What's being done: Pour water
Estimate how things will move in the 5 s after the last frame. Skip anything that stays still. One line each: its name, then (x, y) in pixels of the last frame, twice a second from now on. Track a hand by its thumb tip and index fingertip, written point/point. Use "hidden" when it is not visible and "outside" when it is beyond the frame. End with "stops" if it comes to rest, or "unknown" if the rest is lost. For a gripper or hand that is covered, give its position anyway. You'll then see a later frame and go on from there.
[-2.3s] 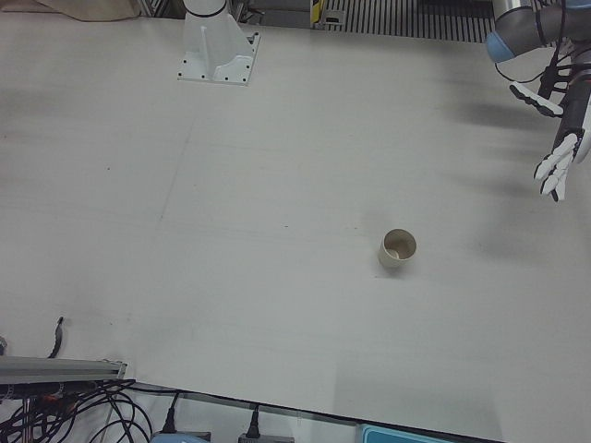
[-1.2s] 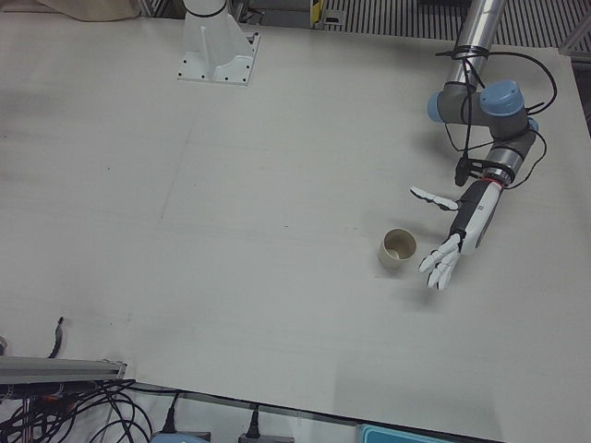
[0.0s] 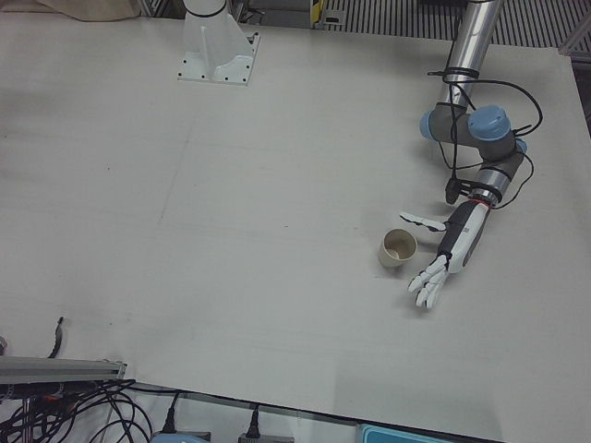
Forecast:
beige cup: (397, 248) (397, 248) (397, 249) (398, 249) (389, 246) (380, 243) (371, 240) (366, 238) stops
right robot hand: (401, 214)/(409, 290) (389, 221)/(391, 291) (384, 224)/(384, 278) (383, 224)/(383, 257) (372, 225)/(373, 255) (360, 226)/(363, 252) (351, 226)/(354, 249) (346, 224)/(349, 247) (345, 225)/(348, 247) stops

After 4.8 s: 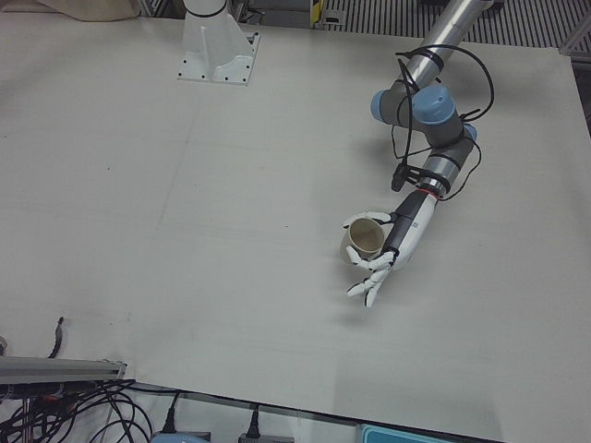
beige cup: (364, 239) (356, 238) (348, 237) (268, 220) (182, 202) (132, 183) (103, 163) (99, 154) (147, 168) (195, 182) (261, 195)
right robot hand: (344, 225)/(347, 247) (336, 224)/(339, 246) (328, 223)/(331, 246) (252, 206)/(249, 228) (171, 188)/(160, 208) (123, 171)/(108, 188) (93, 153)/(78, 166) (89, 145)/(73, 156) (137, 156)/(120, 171) (186, 167)/(168, 185) (251, 178)/(236, 199)

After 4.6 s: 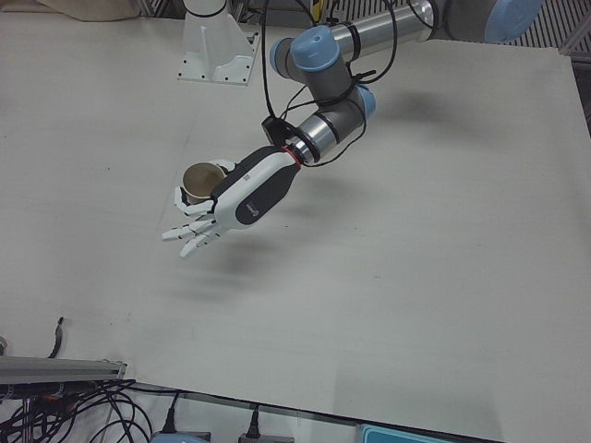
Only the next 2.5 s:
beige cup: (205, 185) (275, 197) (332, 210) (365, 223) (384, 231) (402, 239)
right robot hand: (196, 169)/(177, 188) (265, 181)/(251, 202) (322, 194)/(311, 216) (356, 207)/(347, 228) (373, 216)/(366, 237) (391, 225)/(385, 245)

